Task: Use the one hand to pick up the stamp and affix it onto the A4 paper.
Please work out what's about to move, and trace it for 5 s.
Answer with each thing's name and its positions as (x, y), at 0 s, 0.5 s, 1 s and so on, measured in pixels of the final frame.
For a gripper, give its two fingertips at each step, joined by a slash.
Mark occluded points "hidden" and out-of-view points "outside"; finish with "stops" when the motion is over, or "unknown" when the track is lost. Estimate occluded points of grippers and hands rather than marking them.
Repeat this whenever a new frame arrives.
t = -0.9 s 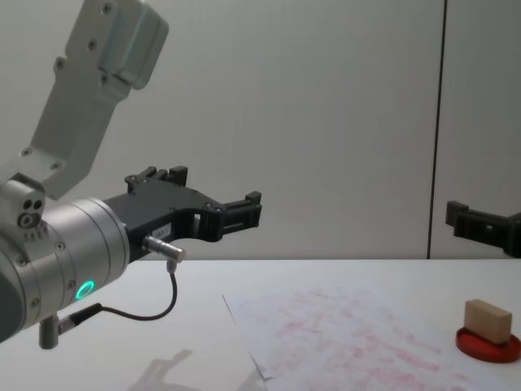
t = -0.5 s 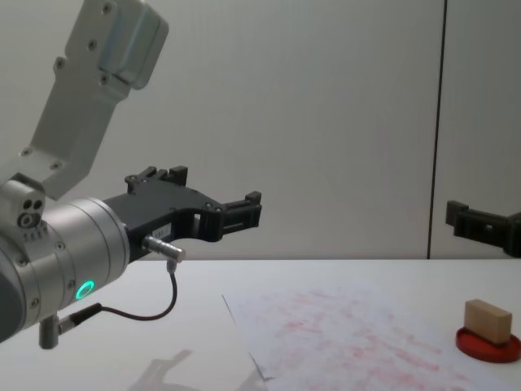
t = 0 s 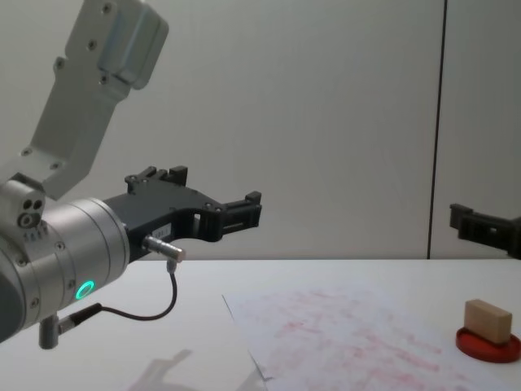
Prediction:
wooden block stamp: (488, 322) (488, 322) (488, 322) (488, 322) (488, 322) (482, 320) (469, 298) (441, 289) (423, 321) (418, 353) (418, 369)
right gripper: (457, 215)/(519, 210) (480, 253)/(519, 246) (474, 276)/(515, 268) (467, 299)/(510, 291) (461, 322)/(504, 313) (468, 316)/(492, 310) (459, 294)/(479, 288) (431, 284)/(452, 279) (413, 315)/(434, 309) (405, 347)/(427, 340) (405, 363)/(427, 357)

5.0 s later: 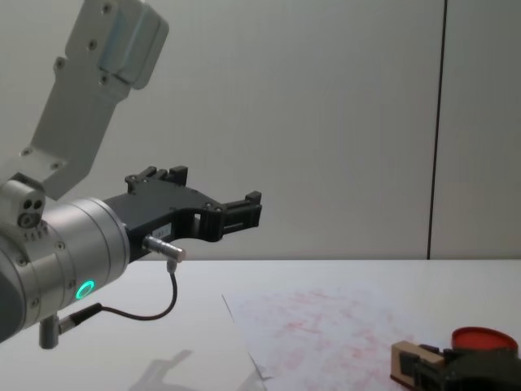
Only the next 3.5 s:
wooden block stamp: (418, 369) (419, 369) (432, 304) (464, 268) (486, 280) (491, 310) (487, 326) (488, 323)
right gripper: (405, 363)/(427, 357) (407, 364)/(428, 358) (422, 299)/(443, 294) (455, 262)/(476, 258) (477, 274)/(498, 270) (481, 305)/(503, 300) (474, 326)/(502, 320) (465, 335)/(519, 325)

